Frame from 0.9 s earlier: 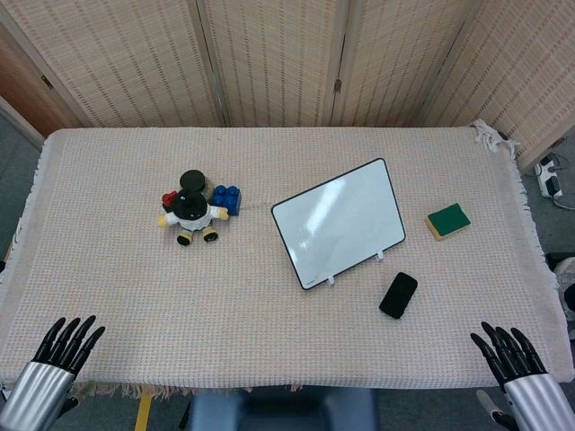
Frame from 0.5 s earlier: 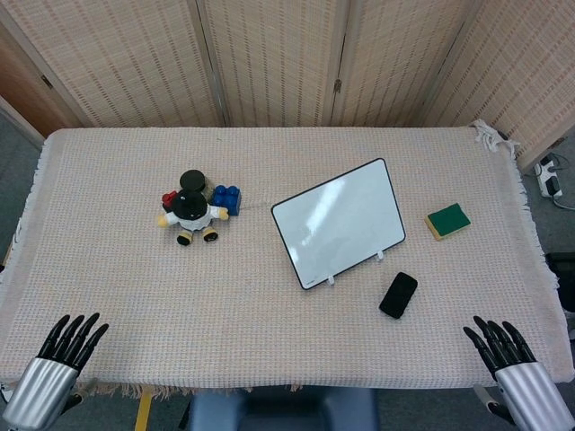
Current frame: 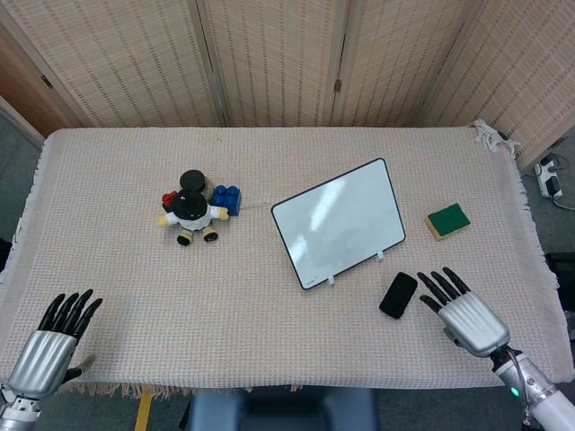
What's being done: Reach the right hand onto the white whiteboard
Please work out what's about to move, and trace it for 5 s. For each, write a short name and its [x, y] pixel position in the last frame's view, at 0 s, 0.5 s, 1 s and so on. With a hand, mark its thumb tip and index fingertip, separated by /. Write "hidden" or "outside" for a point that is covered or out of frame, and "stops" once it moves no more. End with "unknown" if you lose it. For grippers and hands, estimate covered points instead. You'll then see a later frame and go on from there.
black whiteboard eraser: [398, 295] [398, 295] [398, 295] [399, 296] [403, 297] [395, 273] [377, 239] [367, 225] stops
left robot hand: [81, 371]/[102, 299] [79, 360]/[95, 289] [78, 355]/[92, 284] [77, 356]/[93, 285] [77, 356]/[94, 285] [78, 355]/[94, 285] [76, 359]/[94, 287] [74, 358]/[91, 287] [75, 359]/[92, 287] [78, 367]/[97, 295] [81, 375]/[102, 302]
right robot hand: [455, 341]/[420, 297] [428, 317]/[401, 286] [409, 305]/[387, 281] [406, 306]/[385, 282] [405, 306]/[387, 284] [401, 283]/[385, 258] [384, 252]/[371, 225] [373, 239]/[358, 208] [383, 256]/[367, 209] [436, 320]/[421, 258] [485, 381]/[472, 304]

